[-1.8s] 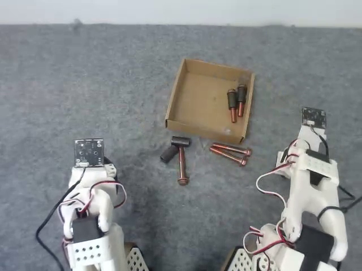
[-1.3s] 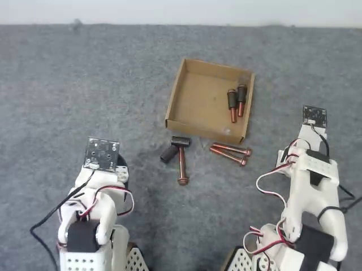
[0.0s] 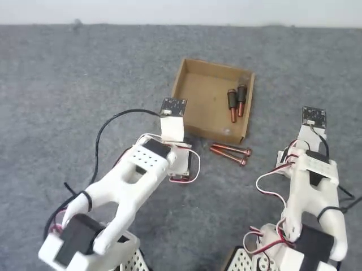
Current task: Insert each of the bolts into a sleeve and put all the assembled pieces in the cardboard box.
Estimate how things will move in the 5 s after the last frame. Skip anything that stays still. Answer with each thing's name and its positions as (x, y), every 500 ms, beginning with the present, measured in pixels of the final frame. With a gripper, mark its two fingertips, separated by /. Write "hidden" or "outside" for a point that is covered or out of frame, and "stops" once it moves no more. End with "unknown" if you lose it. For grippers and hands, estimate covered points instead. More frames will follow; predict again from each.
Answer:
copper bolt: (183, 166) (183, 166) (183, 166) (183, 169) (181, 175) (180, 178) hidden (178, 173) (176, 168) (169, 166) (160, 164)
left gripper: (169, 156)/(186, 159) (172, 155)/(187, 156) (174, 157)/(189, 159) (178, 159)/(191, 166) (179, 162)/(184, 175) (174, 168)/(183, 180) (171, 178)/(184, 185) (164, 177)/(179, 182) (157, 169)/(173, 170) (151, 163)/(166, 161) (144, 158)/(160, 154)

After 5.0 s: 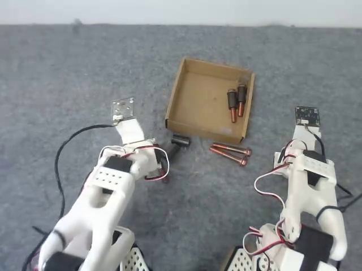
copper bolt: (160, 164) (160, 164) (160, 164) (158, 165) (158, 165) (157, 165) (146, 162) (132, 156) (126, 153) stops
black sleeve: hidden hidden hidden hidden hidden hidden hidden hidden (263, 93) (251, 86) (233, 81)
left gripper: (144, 158)/(160, 154) (148, 162)/(163, 159) (150, 158)/(166, 154) (149, 156)/(164, 152) (149, 155)/(163, 151) (149, 156)/(158, 153) (140, 151)/(148, 150) (127, 145)/(134, 144) (120, 143)/(128, 141) stops
right gripper: (288, 164)/(298, 165) (288, 164)/(298, 165) (288, 164)/(298, 165) (288, 164)/(298, 165) (288, 164)/(298, 165) (288, 164)/(298, 165) (287, 164)/(296, 165) (279, 135)/(289, 136) (264, 101)/(274, 101) (246, 84)/(257, 83) (227, 79)/(239, 80)

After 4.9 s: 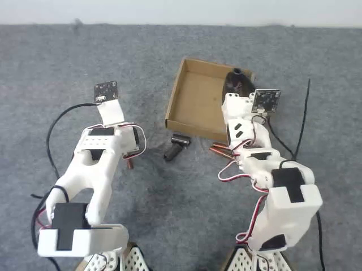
copper bolt: (127, 151) (127, 151) (127, 151) (127, 146) hidden (176, 88) (193, 108) (192, 105) (192, 111) (193, 117) (196, 132)
black sleeve: (236, 76) (222, 102) (207, 127) (197, 141) (196, 141) (196, 141) (196, 141) hidden hidden hidden hidden
left gripper: (121, 141)/(128, 139) (121, 141)/(128, 139) (121, 141)/(128, 139) (126, 127)/(133, 126) (147, 93)/(155, 92) (173, 82)/(181, 83) (189, 102)/(198, 104) (189, 98)/(198, 99) (187, 104)/(196, 106) (188, 111)/(197, 112) (192, 125)/(200, 128)
right gripper: (230, 74)/(242, 75) (216, 100)/(228, 100) (201, 127)/(213, 124) (191, 141)/(203, 137) (191, 141)/(203, 137) (191, 142)/(203, 138) (191, 141)/(203, 137) (189, 141)/(201, 137) (189, 141)/(201, 137) (190, 142)/(201, 137) (193, 139)/(205, 135)

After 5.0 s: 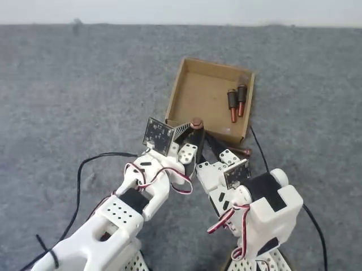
copper bolt: (196, 132) (195, 135) (196, 137) (197, 139) (200, 138) (212, 130) (220, 114) (220, 92) (217, 89) (227, 105) (224, 107)
black sleeve: hidden hidden hidden hidden (200, 137) (212, 128) (219, 112) (219, 89) (216, 83) (225, 99) (223, 102)
left gripper: (192, 125)/(200, 128) (191, 128)/(199, 132) (190, 129)/(202, 134) (189, 130)/(204, 136) (181, 132)/(198, 137) (146, 136)/(156, 138) (117, 145)/(123, 145) (102, 158)/(107, 157) stops
right gripper: (193, 139)/(205, 135) (192, 139)/(204, 135) (193, 139)/(204, 135) (193, 139)/(205, 135) (195, 138)/(207, 133) (206, 128)/(219, 125) (213, 110)/(226, 108) (213, 86)/(226, 83) (210, 82)/(222, 80) (220, 99)/(230, 97) (217, 102)/(228, 99)

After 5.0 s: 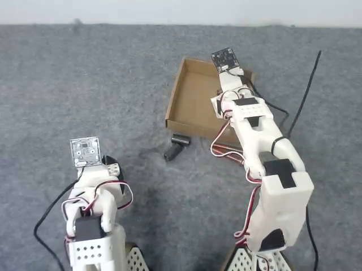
black sleeve: (173, 152) (173, 152) (173, 152) (173, 152) (173, 152) (173, 152) (173, 152) (205, 160) (236, 169) (254, 177) hidden
right gripper: (217, 102)/(228, 99) (221, 98)/(235, 95) (190, 124)/(204, 124) (173, 144)/(188, 145) (170, 148)/(183, 151) (168, 149)/(180, 153) (169, 150)/(178, 154) (199, 160)/(210, 161) (230, 171)/(241, 170) (264, 176)/(276, 177) (293, 167)/(303, 169)

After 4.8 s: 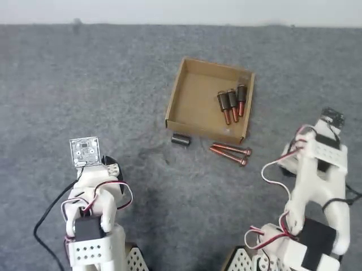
left gripper: (101, 158)/(107, 156) (101, 158)/(107, 156) (101, 158)/(107, 156) (101, 158)/(107, 156) (101, 158)/(107, 156) (101, 158)/(107, 156) (101, 158)/(107, 156) (98, 145)/(103, 144) (120, 135)/(124, 136) (163, 120)/(168, 125) (204, 142)/(208, 153)
right gripper: (288, 172)/(299, 176) (299, 159)/(309, 159) (309, 167)/(319, 168) (316, 165)/(326, 166) (311, 165)/(321, 165) (310, 164)/(320, 163) (312, 161)/(325, 160) (344, 177)/(357, 178) outside outside outside

